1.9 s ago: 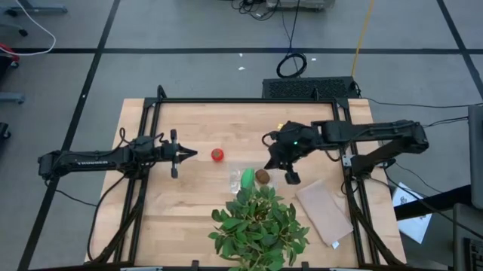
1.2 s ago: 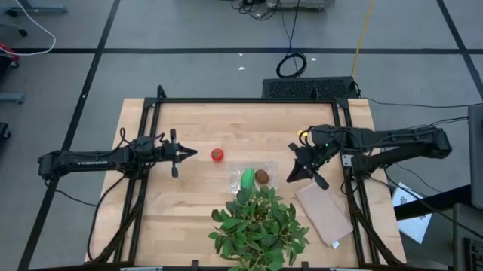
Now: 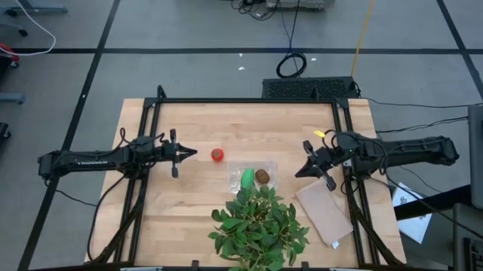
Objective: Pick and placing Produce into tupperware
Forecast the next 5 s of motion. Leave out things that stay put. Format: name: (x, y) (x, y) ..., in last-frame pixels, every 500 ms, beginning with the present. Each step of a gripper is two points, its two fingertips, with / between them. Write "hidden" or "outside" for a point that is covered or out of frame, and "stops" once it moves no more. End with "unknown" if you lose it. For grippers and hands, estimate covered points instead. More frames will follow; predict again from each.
robot's left gripper: (198, 152)/(198, 153) (197, 151)/(198, 152) (197, 151)/(198, 152) (197, 151)/(198, 152) (197, 150)/(198, 152) (196, 141)/(196, 142) (192, 127)/(192, 128) (202, 123)/(202, 124) (207, 124)/(207, 126) (216, 116)/(219, 129) (222, 123)/(223, 136)
robot's right gripper: (296, 175)/(296, 175) (295, 164)/(295, 164) (295, 166)/(295, 166) stops

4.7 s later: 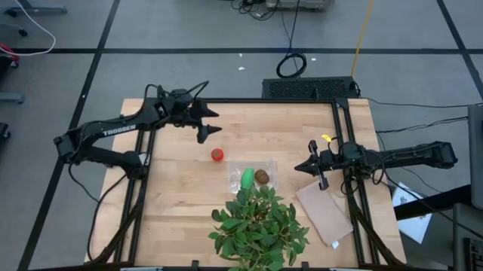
red tomato: (217, 154) (217, 154) (217, 154) (217, 154) (217, 154) (217, 154) (217, 154) (217, 154) (217, 154) (217, 149) (215, 138)
robot's left gripper: (219, 116)/(222, 129) (220, 131)/(218, 145) (220, 142)/(215, 155) (221, 145)/(215, 158) (221, 148)/(216, 160) (221, 149)/(215, 161) (222, 148)/(217, 160) (222, 148)/(217, 160) (222, 148)/(217, 159) (220, 143)/(216, 154) (226, 137)/(221, 148)

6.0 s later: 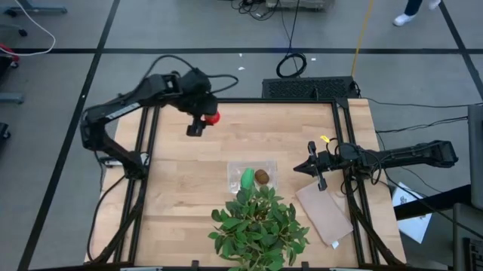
red tomato: (212, 117) (208, 117) (188, 112) (171, 121) (163, 125) (169, 128) (184, 140) (189, 148) (186, 148) stops
robot's left gripper: (215, 111)/(212, 125) (212, 109)/(209, 124) (192, 104)/(190, 121) (175, 112)/(173, 129) (168, 121)/(166, 137) (168, 116)/(169, 131) (191, 134)/(188, 149) (191, 144)/(188, 160) (183, 141)/(181, 156) (184, 140)/(183, 155) (187, 143)/(187, 157)

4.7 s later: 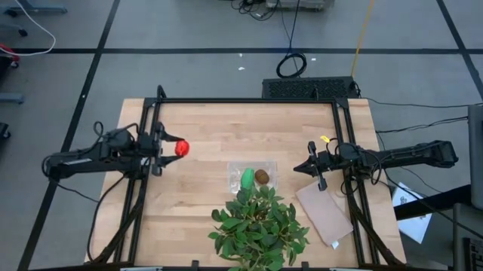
red tomato: (182, 148) (186, 151) (187, 151) (189, 150) (191, 148) (197, 147) (211, 148) (225, 154) (231, 158) (237, 162) (240, 166)
robot's left gripper: (184, 141)/(184, 156) (189, 144)/(188, 158) (189, 144)/(189, 159) (189, 143)/(189, 156) (191, 141)/(191, 155) (199, 140)/(199, 154) (214, 141)/(213, 156) (228, 147)/(226, 161) (237, 151)/(234, 165) (243, 158)/(240, 171) (243, 160)/(239, 173)

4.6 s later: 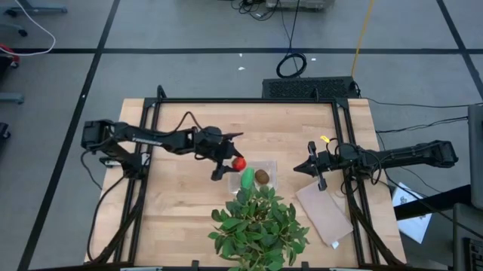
red tomato: (239, 163) (240, 167) (240, 173) (240, 174) (240, 175) (239, 176) (239, 178) (240, 179) stops
robot's left gripper: (243, 158)/(240, 171) (244, 163)/(239, 175) (244, 166)/(241, 179) (242, 170)/(241, 182) (241, 169)/(240, 182) (239, 170)/(239, 183) (240, 171)/(239, 184) (240, 175)/(239, 187) (240, 176)/(238, 188) (239, 175)/(237, 190) (240, 170)/(237, 187)

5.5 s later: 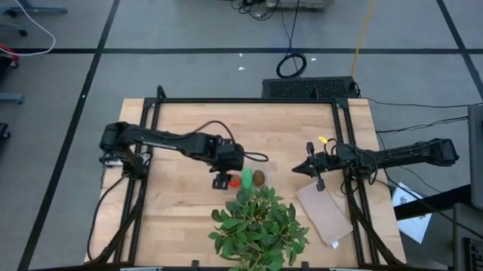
robot's left gripper: (235, 163)/(233, 176) (223, 159)/(223, 160) (219, 153)/(219, 153) (211, 148)/(211, 148) (202, 153)/(202, 153) (194, 153)/(194, 153) (190, 153)/(190, 153) (187, 156)/(187, 156) (187, 158)/(187, 158) (185, 160)/(185, 160) (188, 162)/(188, 162)
robot's right gripper: (292, 170)/(292, 170) (292, 170)/(292, 170) (292, 170)/(292, 170) (292, 170)/(292, 170) (293, 168)/(293, 168) (293, 154)/(293, 154) (294, 142)/(294, 142) (295, 155)/(295, 155) (301, 156)/(301, 156) stops

